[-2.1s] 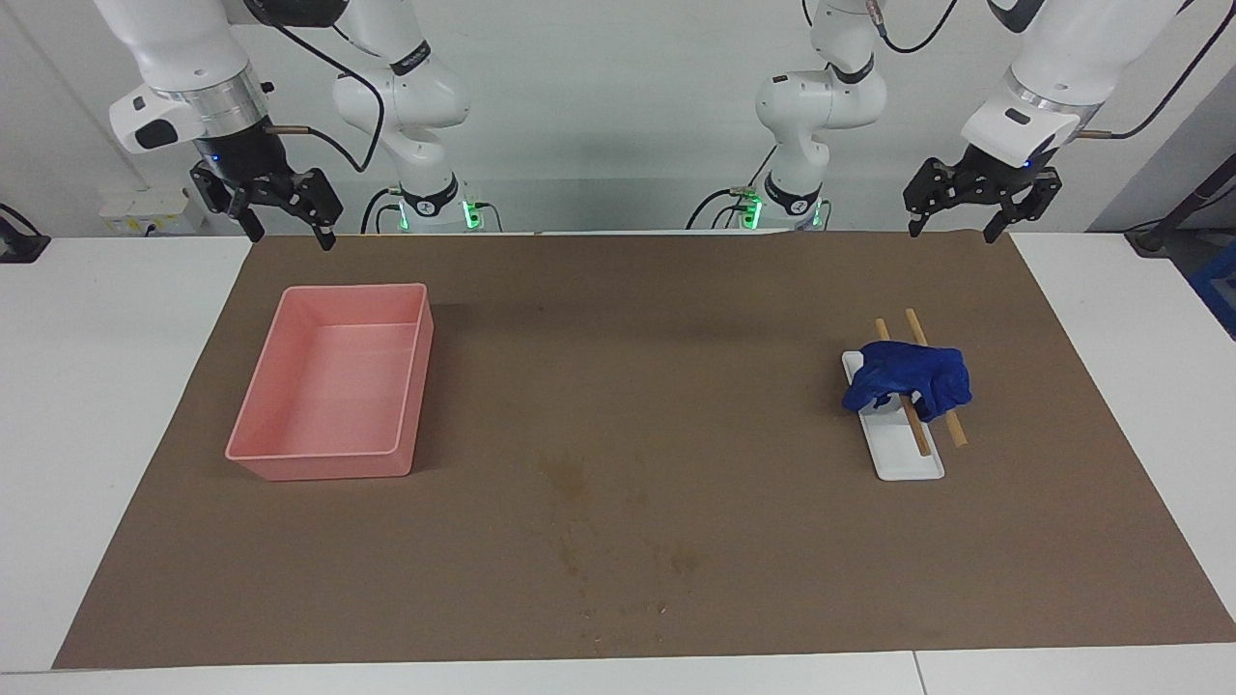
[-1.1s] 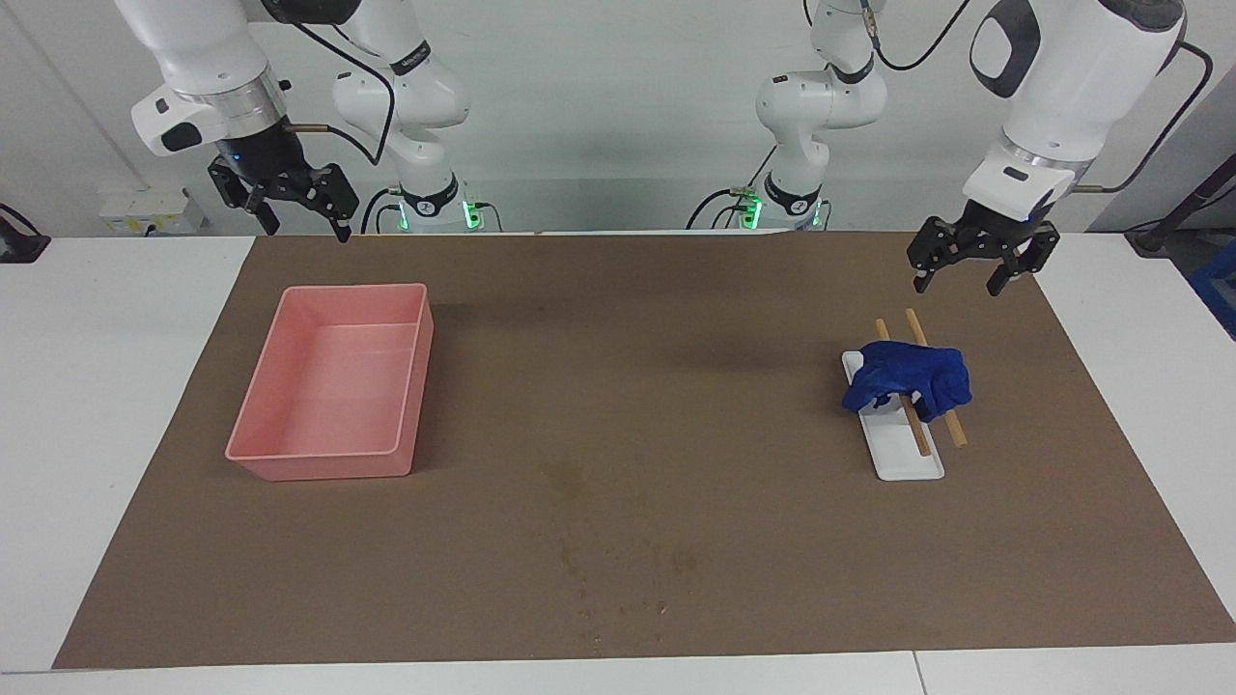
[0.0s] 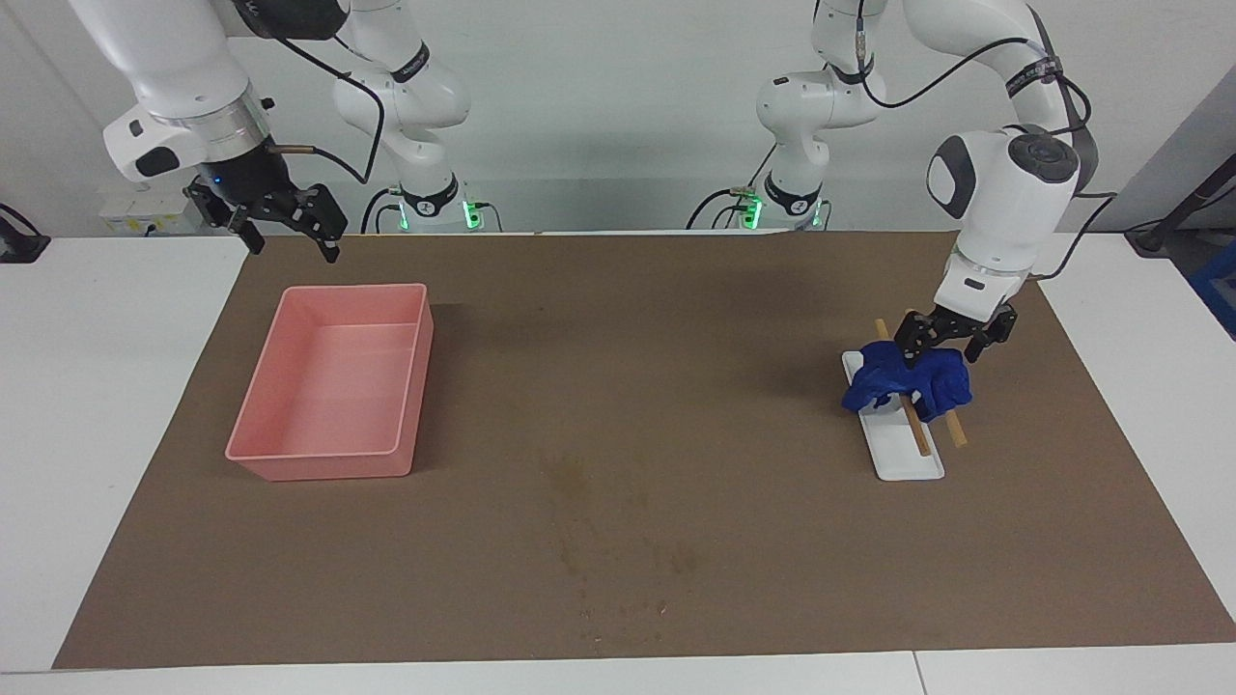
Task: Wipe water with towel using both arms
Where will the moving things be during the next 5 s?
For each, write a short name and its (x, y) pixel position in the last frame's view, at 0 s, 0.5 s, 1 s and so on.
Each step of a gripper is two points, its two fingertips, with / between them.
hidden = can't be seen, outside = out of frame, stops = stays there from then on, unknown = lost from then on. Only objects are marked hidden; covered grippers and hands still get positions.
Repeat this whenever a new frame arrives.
blue towel: (910, 376) (906, 376) (917, 365) (886, 344) (822, 333) (750, 327) (714, 332) (676, 333) (662, 312) (657, 292) (656, 288)
robot's left gripper: (913, 366)/(970, 359) (921, 370)/(953, 365) (944, 357)/(958, 355) (921, 320)/(929, 316) (855, 312)/(855, 304) (786, 304)/(784, 295) (754, 302)/(749, 292) (707, 304)/(701, 294) (694, 278)/(689, 268) (684, 259)/(680, 249) (682, 253)/(678, 243)
robot's right gripper: (261, 249)/(331, 257) (259, 248)/(329, 257) (261, 250)/(331, 258) (261, 251)/(331, 259) (264, 251)/(334, 259) (288, 256)/(357, 265) (418, 247)/(465, 270) (571, 221)/(584, 260) (641, 233)/(639, 280) (646, 249)/(641, 297) (647, 265)/(639, 313)

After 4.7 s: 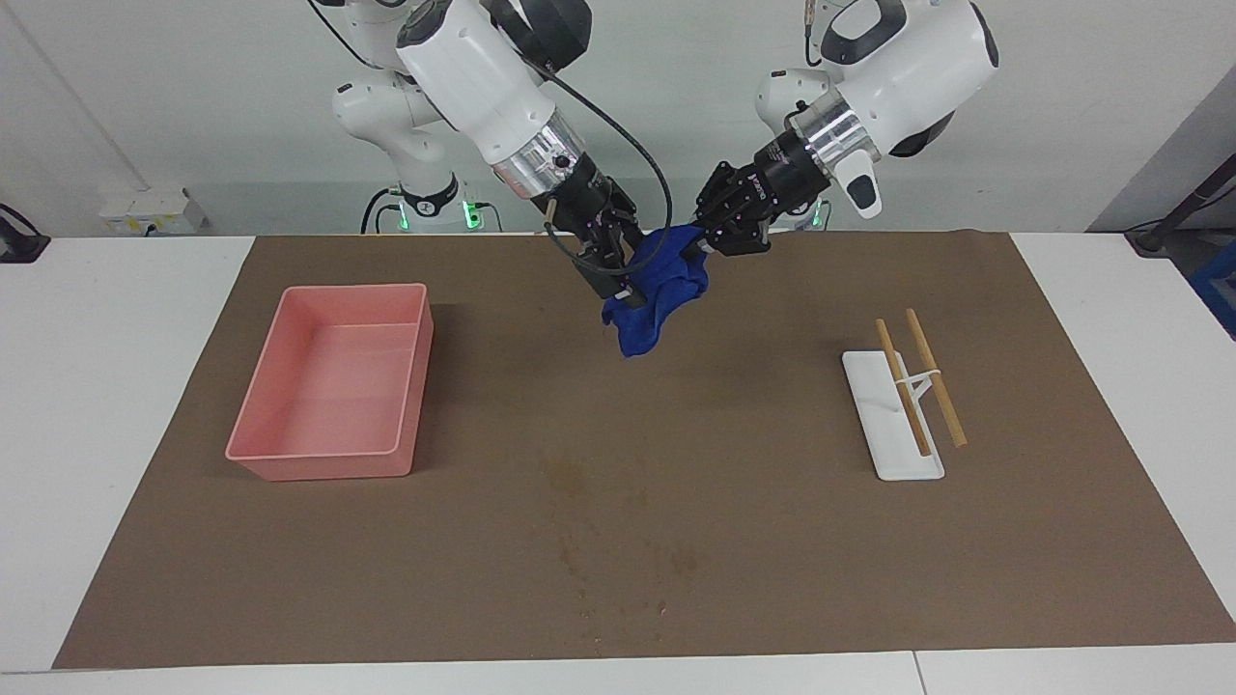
blue towel: (657, 288) (656, 288) (654, 288) (646, 291) (609, 322) (573, 389) (561, 475) (561, 510) (559, 508) (548, 473) (535, 429)
robot's left gripper: (684, 256)/(680, 246) (678, 255)/(674, 245) (673, 259)/(668, 249) (672, 258)/(667, 248) (680, 267)/(663, 234) (730, 295)/(721, 263) (816, 309)/(851, 291) (870, 269)/(935, 265) (892, 256)/(959, 256) stops
robot's right gripper: (647, 256)/(640, 304) (654, 271)/(647, 318) (669, 284)/(670, 303) (664, 293)/(665, 298) (620, 329)/(621, 334) (582, 391)/(584, 395) (572, 474)/(576, 477) (570, 522)/(576, 523) (578, 502)/(584, 503) (570, 478)/(575, 480) (557, 429)/(558, 429)

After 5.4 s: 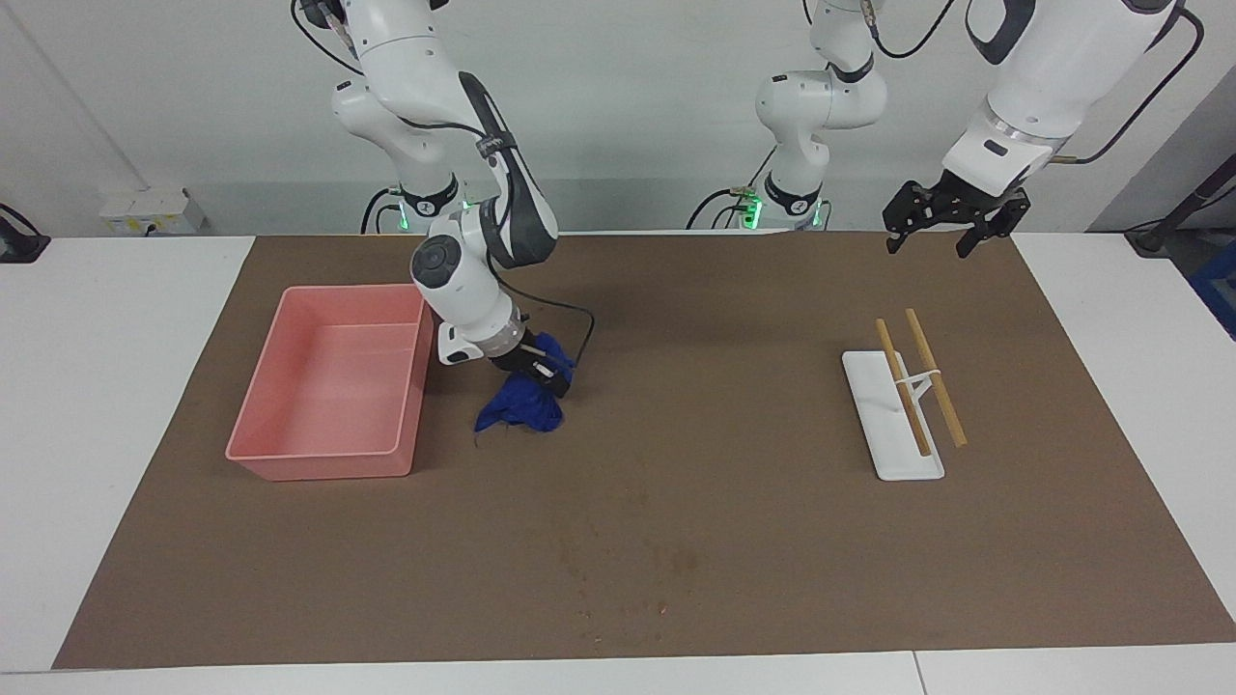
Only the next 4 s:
blue towel: (527, 388) (457, 367) (387, 346) (358, 340) (371, 347) (380, 349) stops
robot's right gripper: (545, 388)/(546, 389) (513, 343)/(514, 344) (411, 327)/(413, 327) (361, 349)/(362, 350) (366, 335)/(386, 343) (326, 302)/(375, 311) (291, 248)/(357, 255) (238, 248)/(307, 257) (250, 247)/(318, 255)

